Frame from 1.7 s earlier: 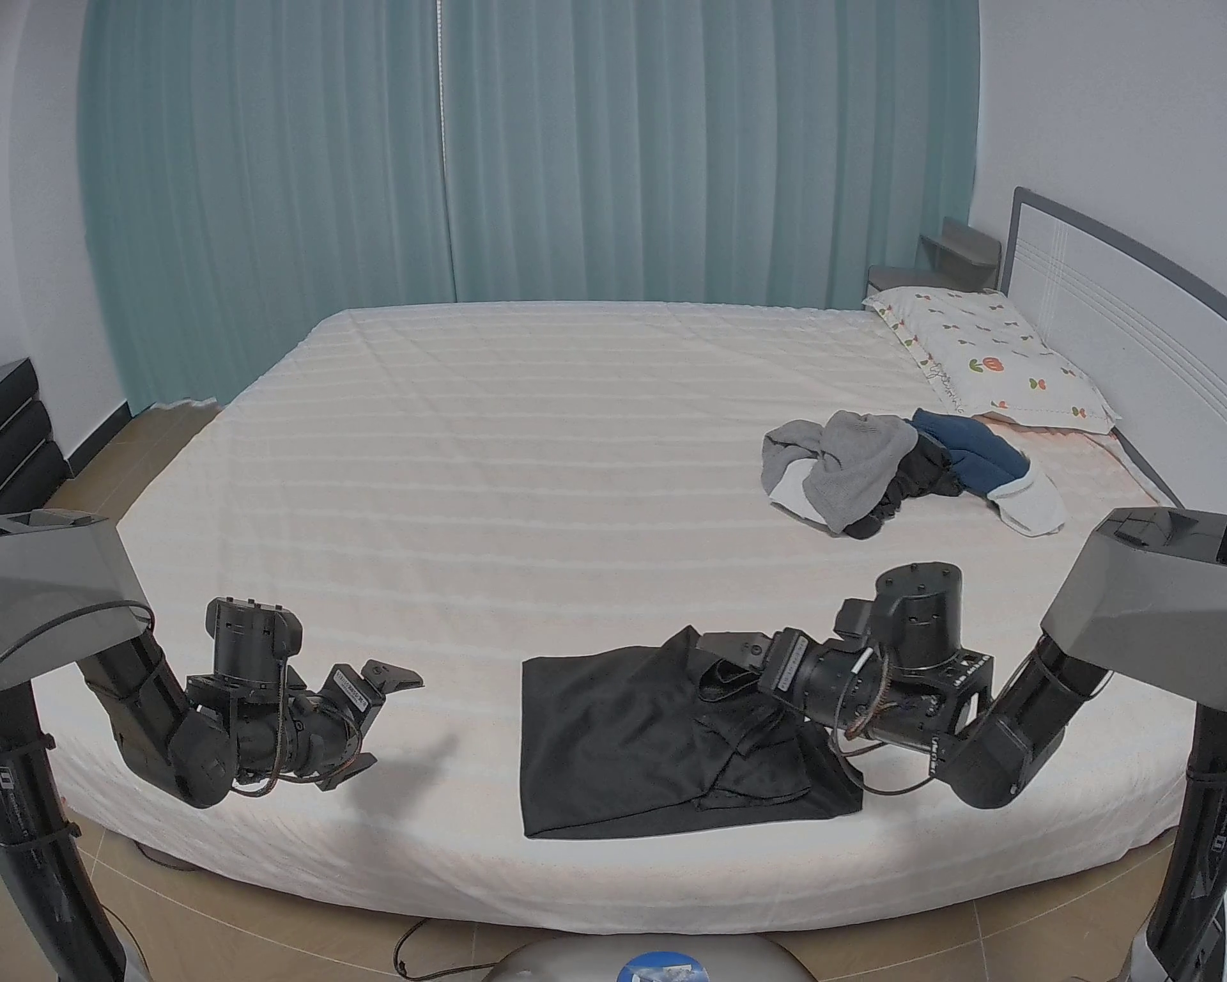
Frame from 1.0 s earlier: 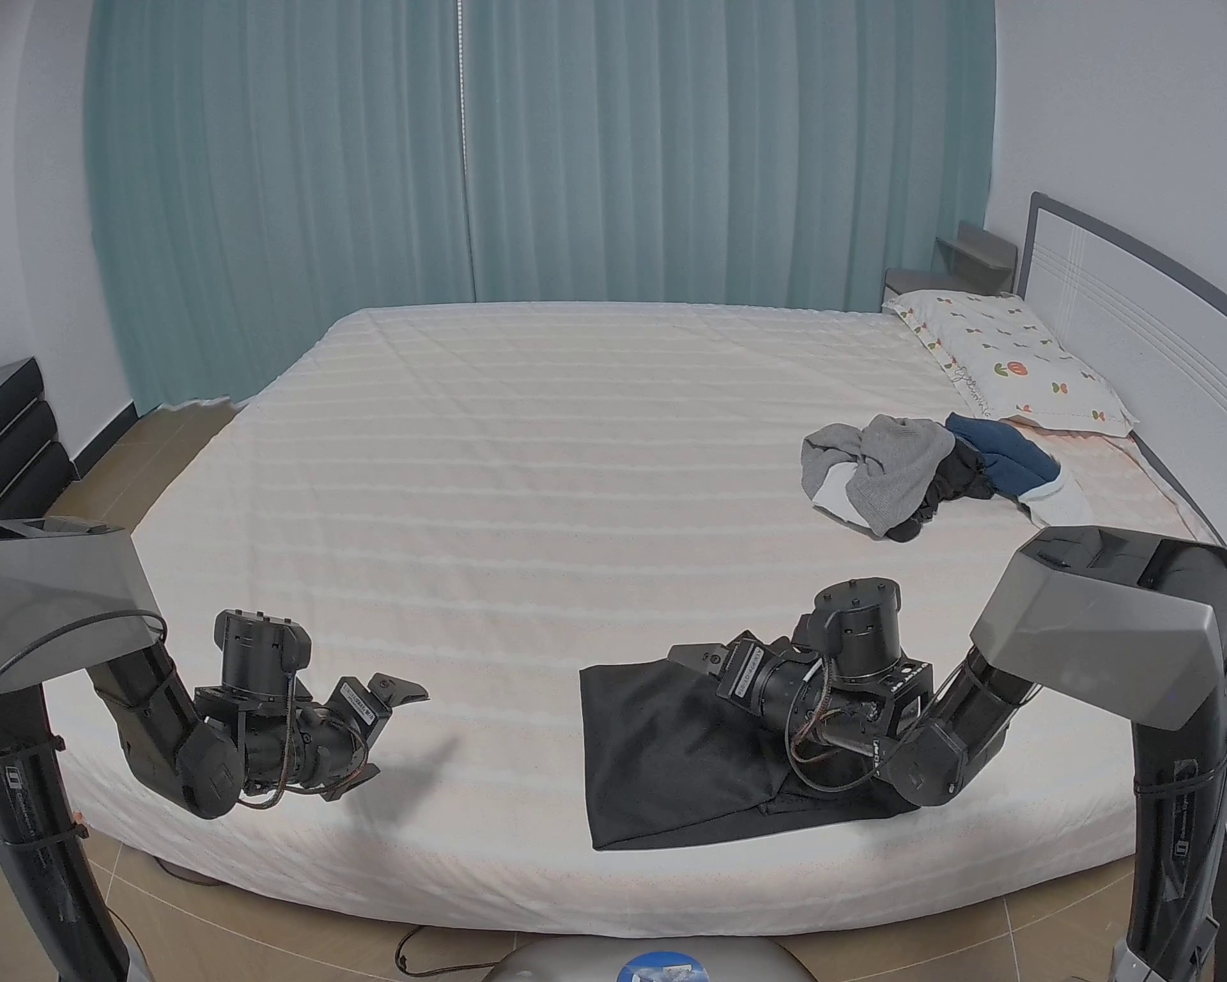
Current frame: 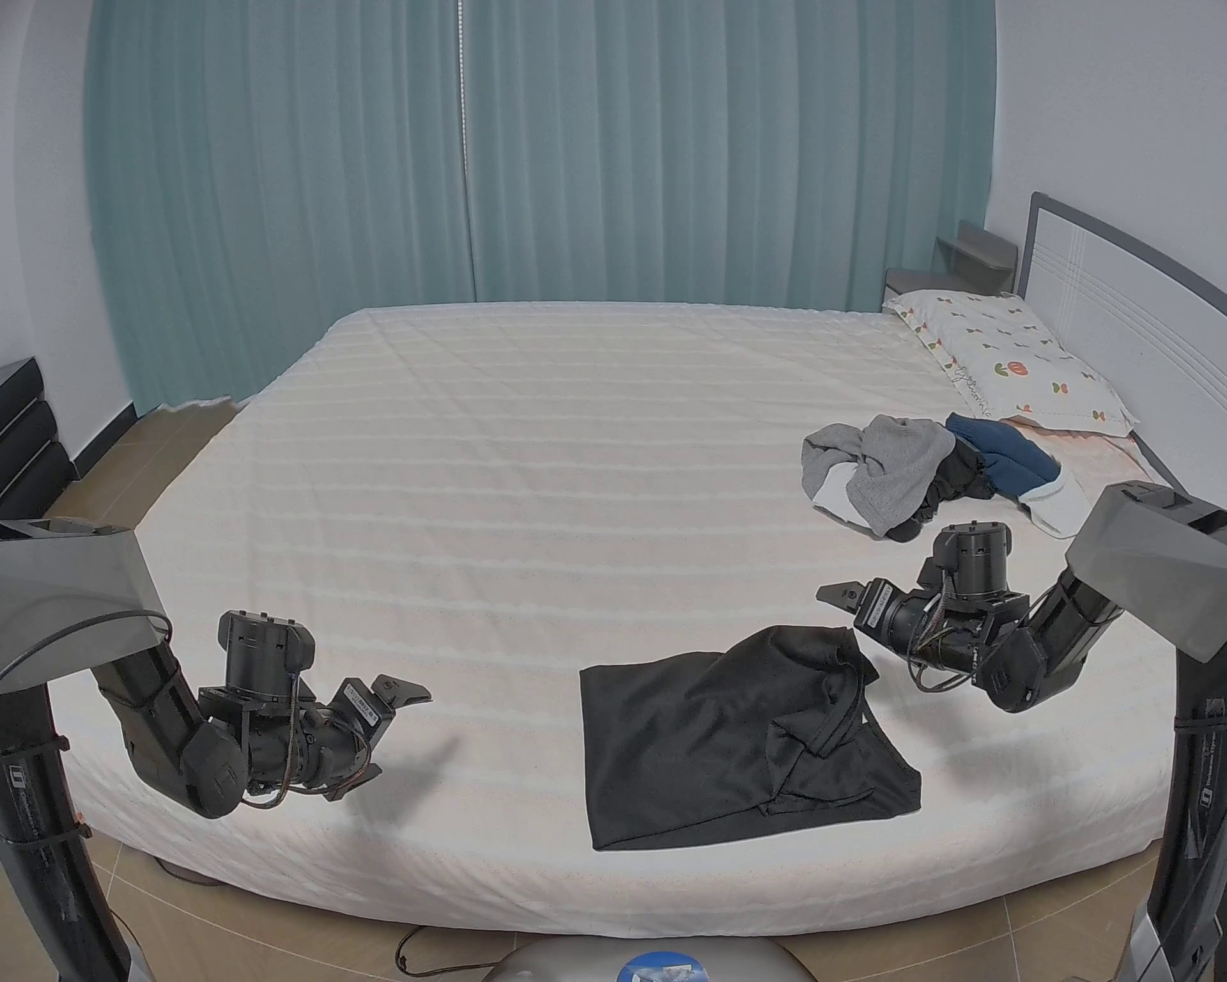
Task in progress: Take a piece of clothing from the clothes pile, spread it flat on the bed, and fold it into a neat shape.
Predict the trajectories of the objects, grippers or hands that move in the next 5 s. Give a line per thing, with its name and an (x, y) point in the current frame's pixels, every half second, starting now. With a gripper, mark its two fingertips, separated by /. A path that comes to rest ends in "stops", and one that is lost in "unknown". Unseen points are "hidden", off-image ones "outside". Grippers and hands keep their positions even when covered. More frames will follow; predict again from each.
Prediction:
robot's left gripper: (379, 767)/(426, 698) (412, 767)/(465, 702) (422, 757)/(477, 695) (424, 775)/(480, 715) stops
robot's right gripper: (826, 585)/(881, 623) (810, 610)/(865, 645) (814, 699)/(868, 727) (802, 714)/(847, 739) (826, 731)/(829, 733) (880, 749)/(884, 749) (917, 751)/(921, 751) (916, 758)/(947, 754) (885, 679)/(939, 708) (838, 631)/(886, 669) (838, 614)/(884, 653)

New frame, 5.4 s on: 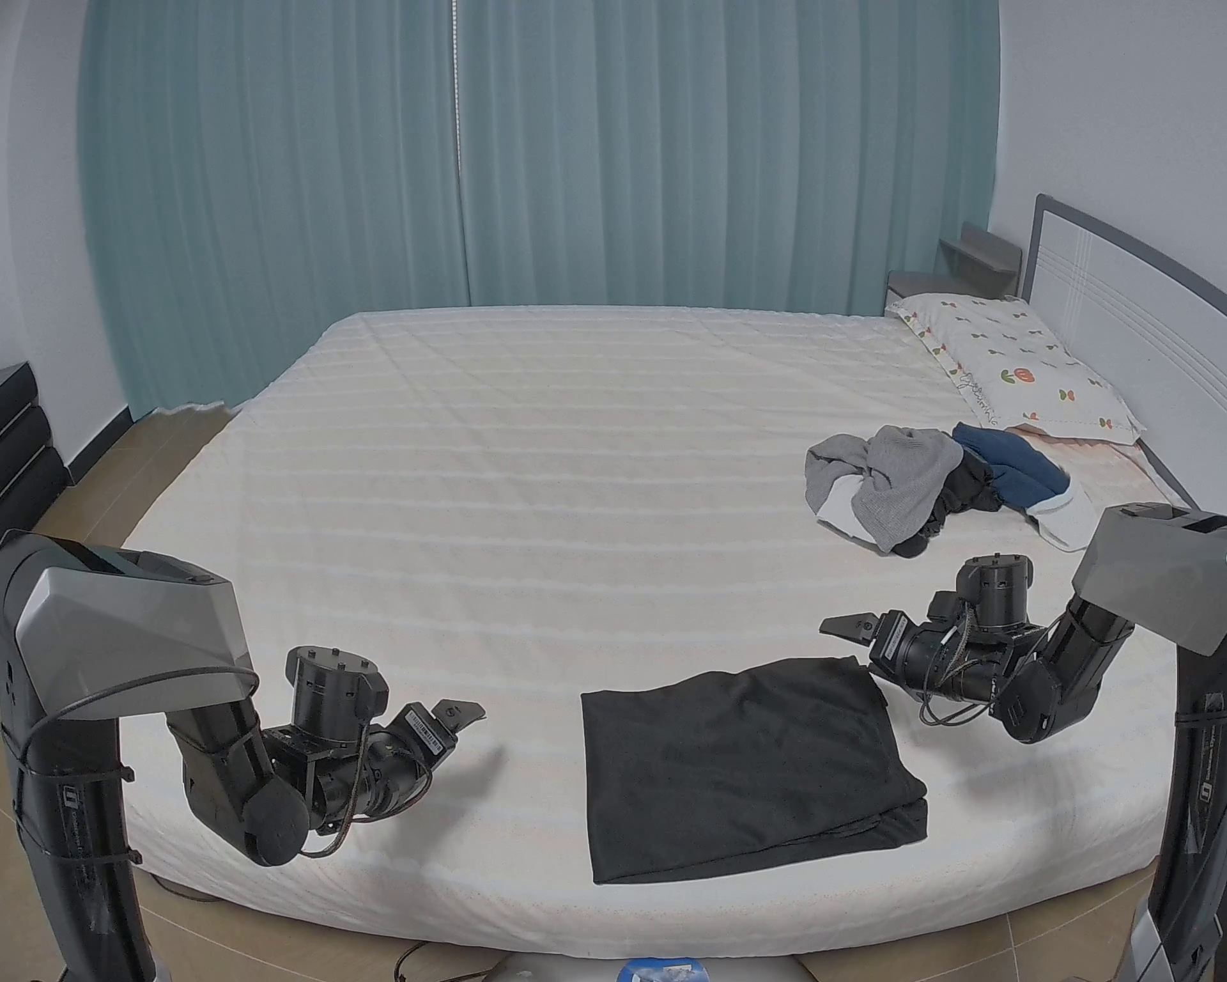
black garment: (750, 771) (750, 771) (750, 769) (755, 768) (751, 765) (749, 741) (744, 698) stops
robot's right gripper: (827, 617)/(873, 658) (821, 632)/(868, 671) (862, 653)/(864, 655) (880, 645)/(882, 647) (872, 631)/(912, 672) (870, 687)/(913, 714) (863, 692)/(907, 717) (859, 676)/(902, 702) (874, 694)/(883, 699) (890, 695)/(893, 697) (864, 674)/(907, 702)

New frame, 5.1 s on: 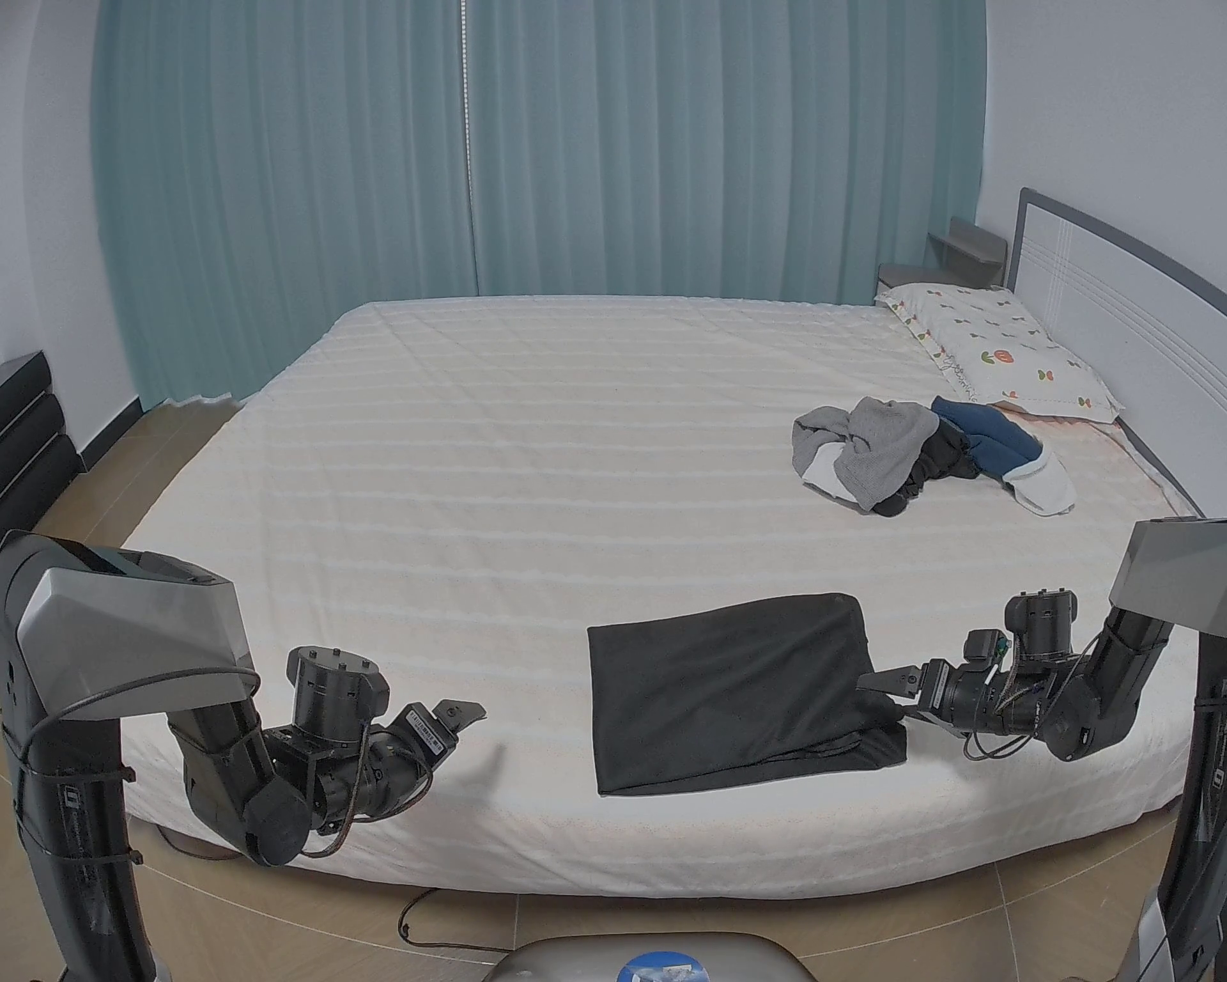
black garment: (744, 694) (744, 694) (744, 698) (744, 698) (744, 698) (745, 709) (747, 722) stops
robot's right gripper: (862, 674)/(905, 702) (878, 694)/(887, 699) (895, 706)/(898, 707) (910, 706)/(912, 707) (888, 692)/(936, 710) (882, 617)/(917, 664) (850, 605)/(886, 652) (860, 617)/(873, 636) (871, 623)/(872, 626) (877, 626)/(879, 629) (863, 597)/(897, 647)

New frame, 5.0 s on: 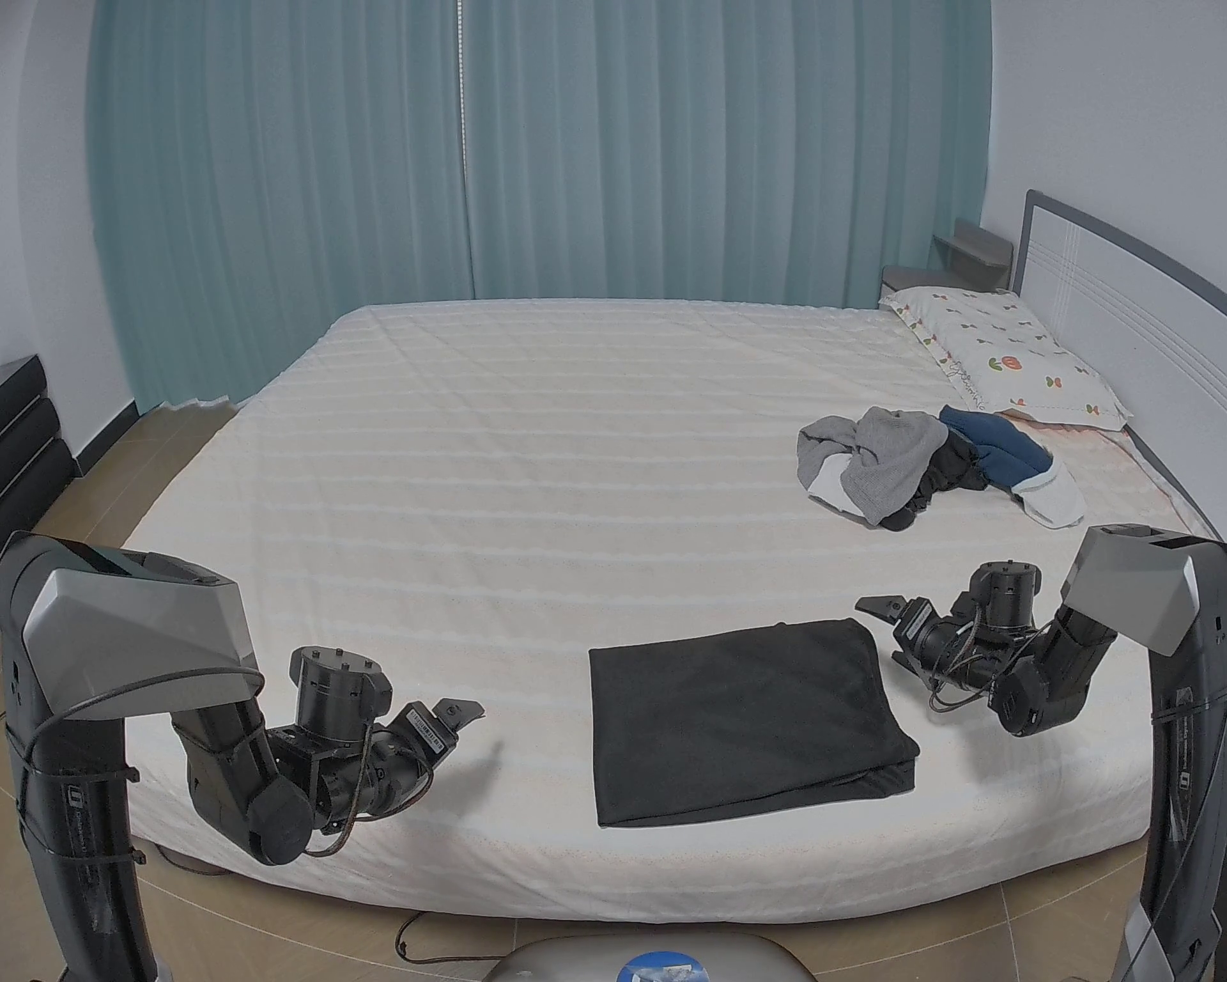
black garment: (748, 723) (748, 723) (719, 725) (638, 727) (629, 736) stops
robot's left gripper: (420, 771)/(477, 712) (420, 771)/(476, 711) (423, 778)/(480, 719) (433, 765)/(494, 710) (443, 730)/(513, 693) (462, 727)/(528, 687) (477, 727)/(533, 695) (499, 715)/(504, 712) (497, 717)/(502, 714) (493, 719)/(498, 716) (480, 719)/(485, 716)
robot's right gripper: (863, 597)/(897, 647) (890, 571)/(924, 625) (927, 634)/(957, 691) (915, 671)/(943, 726) (903, 695)/(932, 749) (902, 698)/(931, 752) (902, 698)/(930, 751) (902, 698)/(930, 751) (901, 700)/(930, 753) (901, 699)/(931, 752) (900, 688)/(926, 745)

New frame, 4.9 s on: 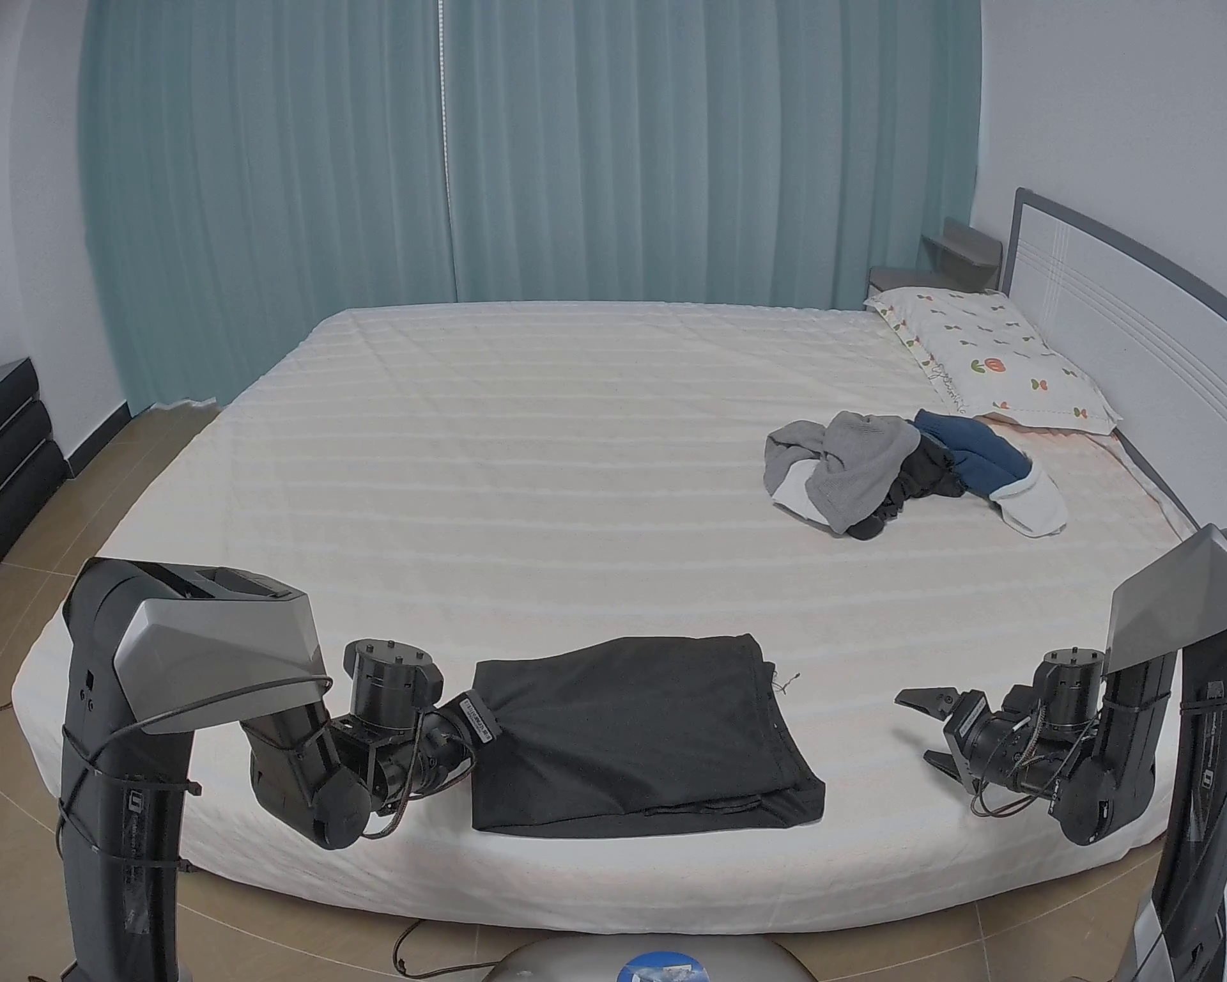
robot's left gripper: (483, 720)/(488, 716) (465, 714)/(470, 711) (465, 715)/(470, 712) (469, 726)/(474, 722) (452, 748)/(502, 717) (447, 743)/(512, 701) (427, 721)/(490, 676) (427, 722)/(490, 677) (423, 721)/(486, 675) (417, 719)/(480, 672) (411, 702)/(473, 655)
robot's right gripper: (902, 690)/(929, 746) (890, 692)/(917, 748) (871, 689)/(901, 744) (800, 695)/(833, 750) (792, 709)/(828, 761) (791, 712)/(827, 764) (779, 719)/(821, 764) (749, 732)/(799, 766) (766, 772)/(770, 773) (790, 780)/(794, 781) (778, 752)/(838, 771)

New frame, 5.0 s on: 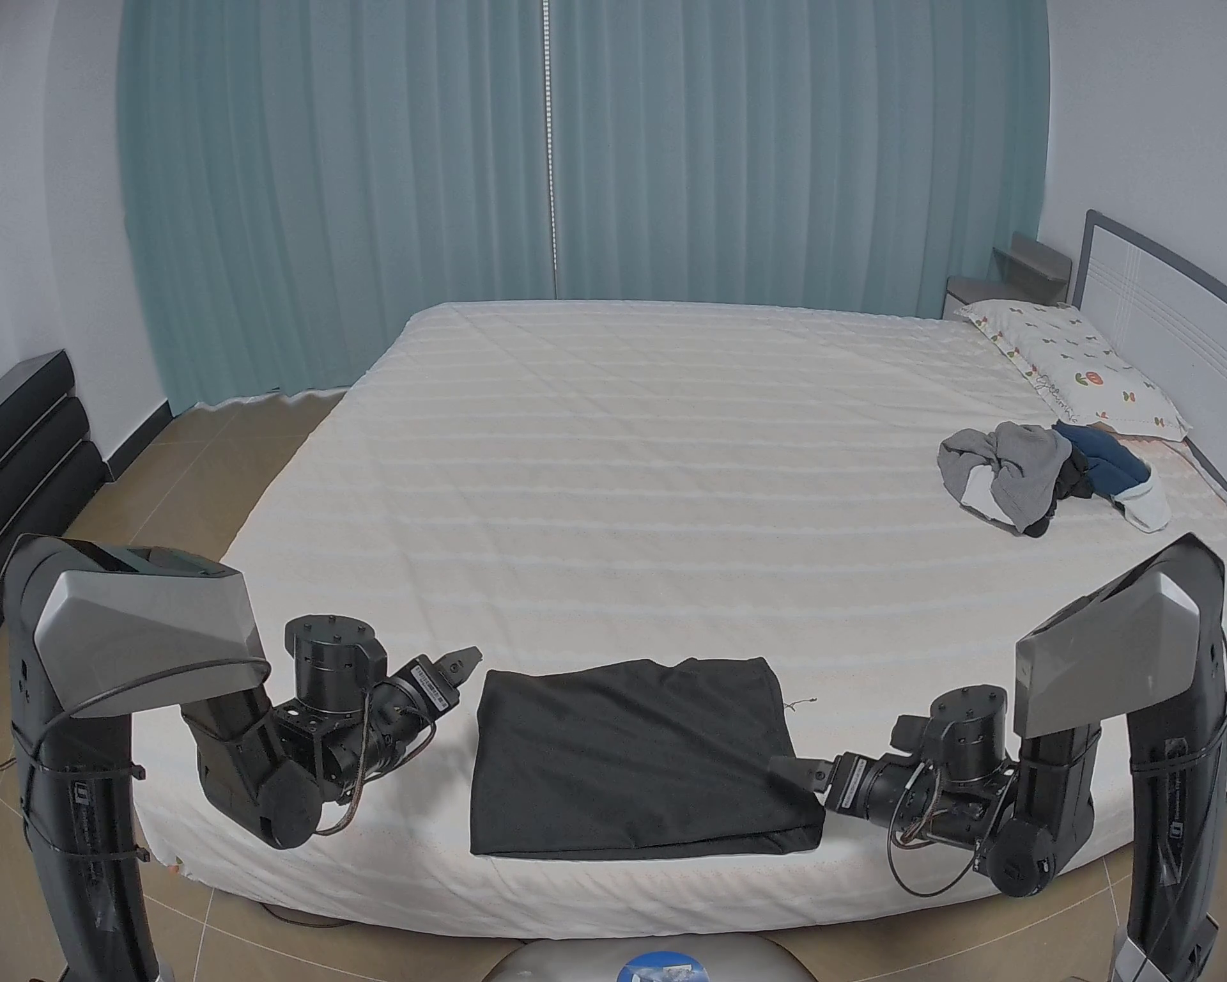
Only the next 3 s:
robot's left gripper: (411, 702)/(473, 655) (355, 641)/(428, 601) (211, 576)/(301, 548) (87, 603)/(179, 594) (16, 703)/(100, 721) outside/(71, 811) outside/(77, 825)
robot's right gripper: (778, 752)/(838, 771) (841, 654)/(902, 673) (991, 581)/(1061, 566) (1083, 670)/(1149, 631) (1140, 813)/(1207, 747) (1173, 837)/outside (1175, 844)/outside

